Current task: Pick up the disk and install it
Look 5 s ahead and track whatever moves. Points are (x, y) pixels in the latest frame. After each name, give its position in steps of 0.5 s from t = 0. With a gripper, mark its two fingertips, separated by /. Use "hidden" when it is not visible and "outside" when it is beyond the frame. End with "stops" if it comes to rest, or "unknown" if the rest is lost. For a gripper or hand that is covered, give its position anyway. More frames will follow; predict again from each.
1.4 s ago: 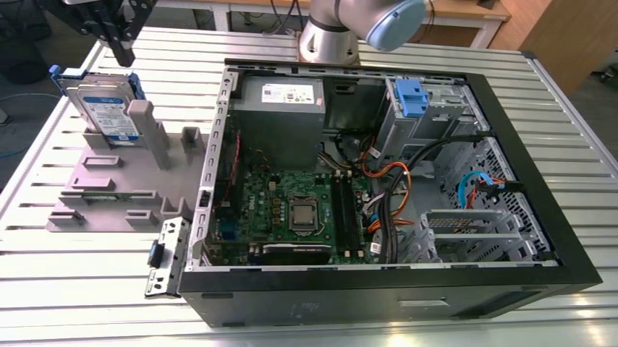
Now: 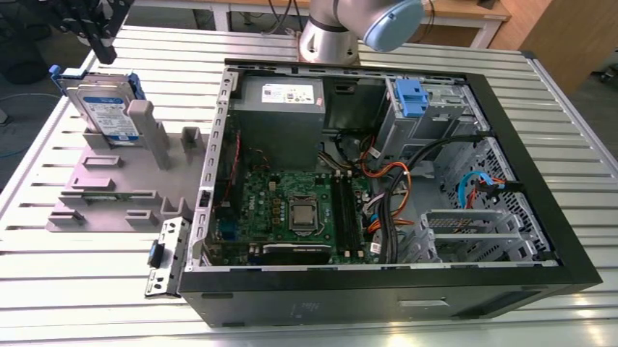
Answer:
gripper: (113, 62)/(112, 62) (112, 62)/(112, 62) (112, 62)/(112, 62) (104, 60)/(103, 60) (90, 57)/(89, 57) (75, 55)/(75, 55) (61, 54)/(61, 54) stops

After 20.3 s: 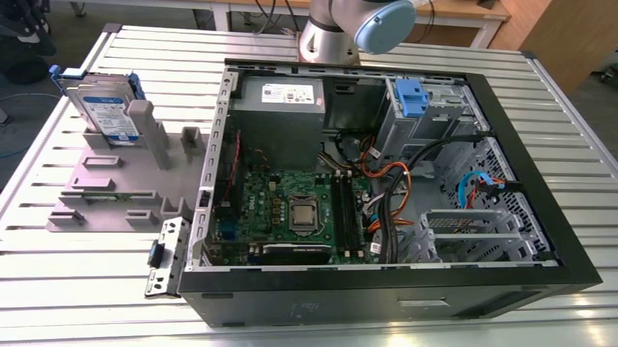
gripper: (49, 56)/(49, 56) (51, 58)/(51, 58) (58, 60)/(58, 60) (61, 62)/(61, 62) (62, 61)/(61, 64) (66, 55)/(56, 70) (68, 50)/(53, 72) (68, 49)/(52, 73) (70, 52)/(54, 77) (73, 58)/(57, 82) (75, 63)/(60, 87)

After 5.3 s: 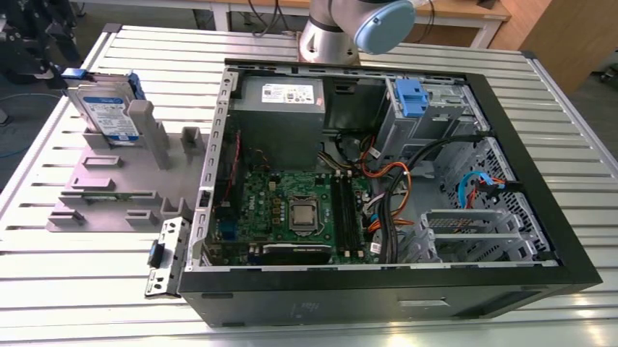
gripper: (77, 65)/(62, 89) (79, 69)/(65, 93) (82, 71)/(67, 95) (85, 76)/(71, 99) (86, 80)/(75, 100) (88, 82)/(79, 99) (88, 85)/(79, 102) (88, 85)/(79, 102) (89, 86)/(80, 103) stops

